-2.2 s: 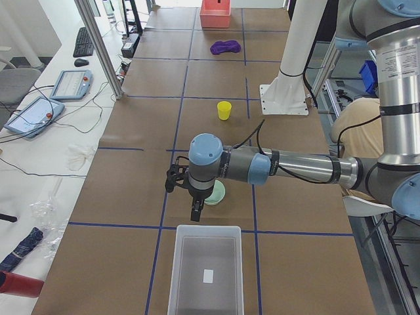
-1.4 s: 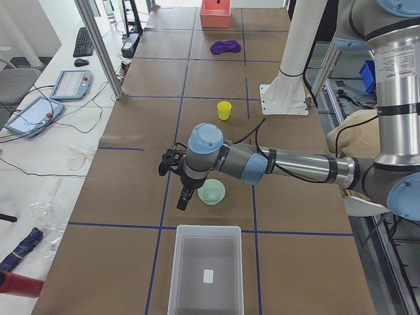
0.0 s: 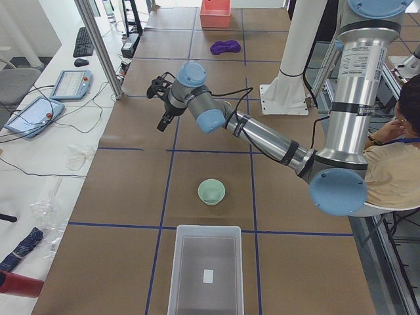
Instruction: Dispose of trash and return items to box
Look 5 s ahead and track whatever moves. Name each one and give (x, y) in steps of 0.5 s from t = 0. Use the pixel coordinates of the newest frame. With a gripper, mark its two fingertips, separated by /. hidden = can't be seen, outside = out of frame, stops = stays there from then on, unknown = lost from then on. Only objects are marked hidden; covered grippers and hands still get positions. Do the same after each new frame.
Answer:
yellow cup: (224, 110) (224, 110) (224, 110) (224, 110) (222, 109) (209, 101) (199, 127) (192, 163) (197, 211) (210, 237) (218, 242)
robot's left gripper: (161, 130)/(172, 114) (196, 112)/(203, 97) (216, 116)/(216, 103) (226, 117)/(225, 107) (225, 114)/(225, 113) (210, 105)/(210, 104) (194, 117)/(194, 116) (183, 169)/(183, 168) (184, 221)/(185, 220) (201, 239)/(201, 239) (215, 251)/(215, 251)

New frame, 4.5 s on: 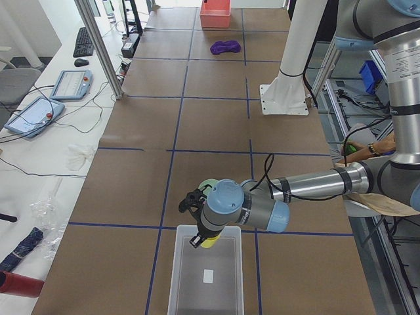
yellow cup: (210, 238) (218, 242) (222, 249) stops
purple cloth: (225, 47) (225, 47) (225, 47) (225, 47) (225, 47) (225, 47) (225, 47) (225, 47) (219, 36) (213, 25) (213, 19)
robot's left gripper: (201, 240)/(202, 239) (215, 251)/(216, 251) (218, 248)/(220, 245) (213, 246)/(220, 239) (188, 228)/(204, 211) (162, 208)/(181, 192) (156, 200)/(175, 185) (155, 199)/(174, 184) (155, 198)/(174, 183) (155, 196)/(175, 182) (154, 194)/(174, 179)
robot's right gripper: (206, 4)/outside (206, 5)/outside (207, 5)/outside (207, 5)/outside (207, 9)/(204, 5) (214, 30)/(211, 25) (219, 44)/(216, 38) (222, 49)/(219, 44) (218, 45)/(218, 45) (212, 25)/(211, 24) outside

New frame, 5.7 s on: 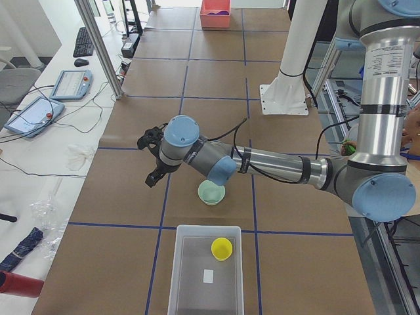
light green bowl: (211, 192) (211, 192) (211, 192) (211, 192) (212, 190) (213, 186) (214, 182) (208, 197) (201, 218) (198, 236) (196, 253)
robot's left gripper: (153, 184)/(171, 168) (165, 168)/(178, 152) (181, 182)/(190, 167) (192, 201)/(199, 188) (200, 207)/(206, 195) (207, 195)/(207, 194) (208, 188)/(208, 187) (194, 198)/(194, 197) (189, 230)/(190, 230) (182, 250)/(183, 250) (182, 260)/(183, 258)
robot's right gripper: outside (209, 2)/outside (208, 6)/(206, 2) stops

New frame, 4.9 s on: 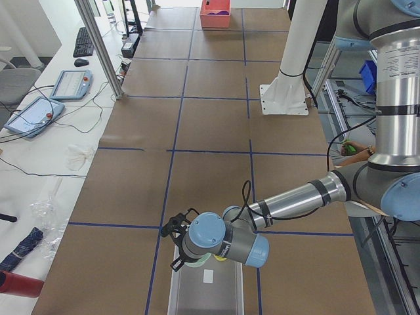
light green bowl: (196, 252) (196, 259) (196, 266) (196, 273) stops
robot's left gripper: (182, 259)/(183, 259) (173, 258)/(186, 247) (170, 227)/(186, 208) (189, 231)/(199, 207) (197, 234)/(204, 210) (198, 238)/(205, 214) (199, 239)/(204, 214) (196, 234)/(202, 209) (195, 229)/(201, 205) stops
robot's right gripper: (208, 7)/(206, 2) (208, 7)/(206, 2) (208, 6)/(206, 1) (211, 11)/(210, 5) (214, 6)/(214, 0) (215, 3)/outside stops

